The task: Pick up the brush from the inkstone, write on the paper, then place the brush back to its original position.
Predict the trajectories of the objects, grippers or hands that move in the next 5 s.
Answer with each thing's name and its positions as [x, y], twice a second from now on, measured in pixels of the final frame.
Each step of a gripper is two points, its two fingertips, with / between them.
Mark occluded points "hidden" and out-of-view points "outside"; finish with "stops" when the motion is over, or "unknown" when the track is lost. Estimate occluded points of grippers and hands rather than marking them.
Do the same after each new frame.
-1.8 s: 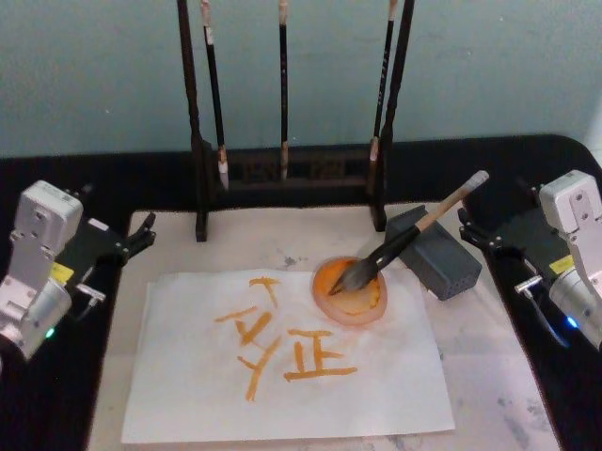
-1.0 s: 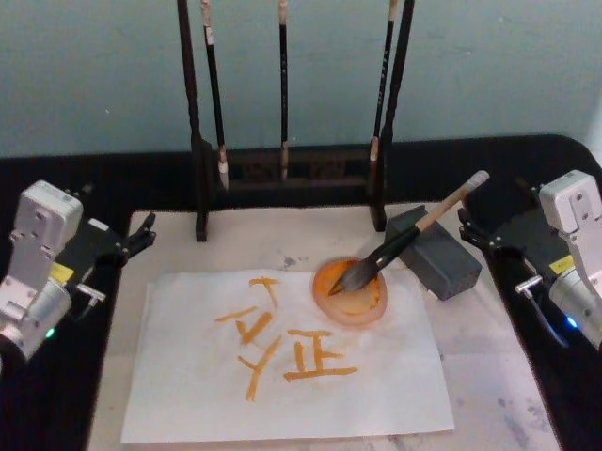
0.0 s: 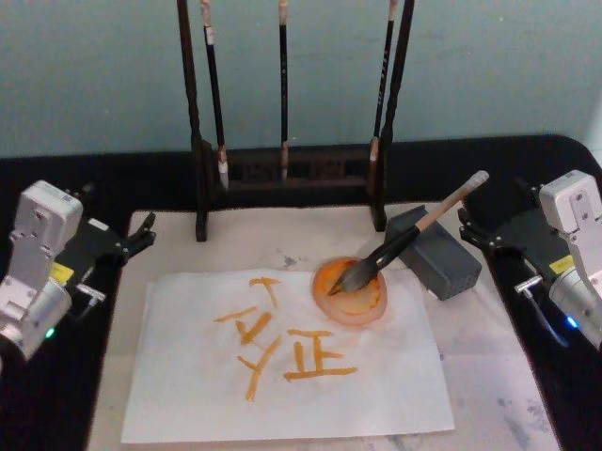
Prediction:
robot's right gripper: [463, 191]/[518, 161] [463, 191]/[518, 161] [465, 189]/[519, 159] [465, 187]/[517, 174] [455, 183]/[495, 193] [455, 168]/[487, 192] [446, 156]/[472, 184] [441, 155]/[465, 186] [438, 158]/[463, 188] [438, 158]/[462, 187] [443, 164]/[456, 181]

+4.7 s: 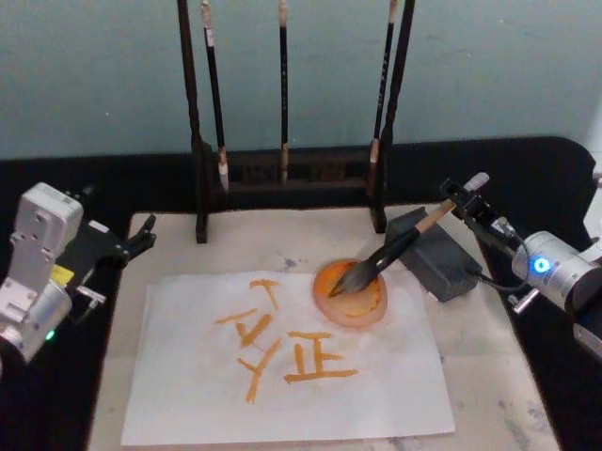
large calligraphy brush with wooden handle: [404, 238] [404, 238] [404, 238] [402, 228] [389, 197] [363, 176] [331, 182] [301, 202] [277, 220] [268, 225] [262, 228]
robot's right gripper: [439, 159]/[460, 185] [446, 168]/[455, 178] [449, 171]/[454, 177] [448, 162]/[452, 168] [427, 119]/[433, 123] [386, 91]/[394, 89] [334, 114]/[344, 106] [300, 142]/[309, 132] [272, 158]/[280, 149] [264, 164]/[273, 155] [257, 168]/[265, 159]

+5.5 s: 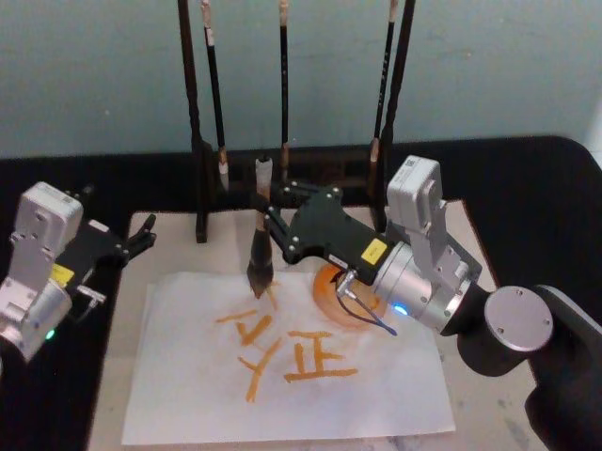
large calligraphy brush with wooden handle: [262, 231] [263, 241] [268, 250] [276, 225] [321, 210] [367, 195] [397, 213] [403, 220] [401, 225] [400, 228] [399, 230]
robot's right gripper: [256, 172]/[264, 162] [257, 187]/[265, 177] [262, 198]/[270, 188] [277, 168]/[285, 158] [338, 120]/[347, 114] [400, 119]/[407, 119] [442, 140]/[447, 143] [447, 147]/[452, 152] [445, 154]/[449, 160] [445, 161]/[449, 166] [442, 163]/[446, 169]

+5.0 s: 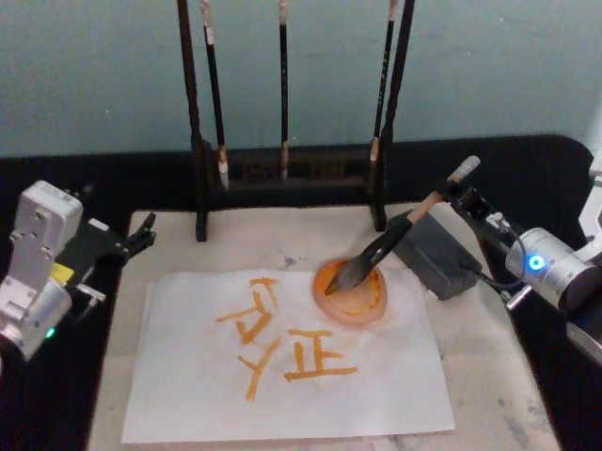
robot's right gripper: [442, 163]/[446, 169] [442, 167]/[446, 173] [445, 168]/[449, 174] [440, 162]/[451, 178] [435, 155]/[456, 184] [437, 157]/[459, 188] [464, 177]/[485, 209] [453, 171]/[497, 175] [417, 189]/[475, 165] [418, 196]/[475, 172] [419, 196]/[475, 172]

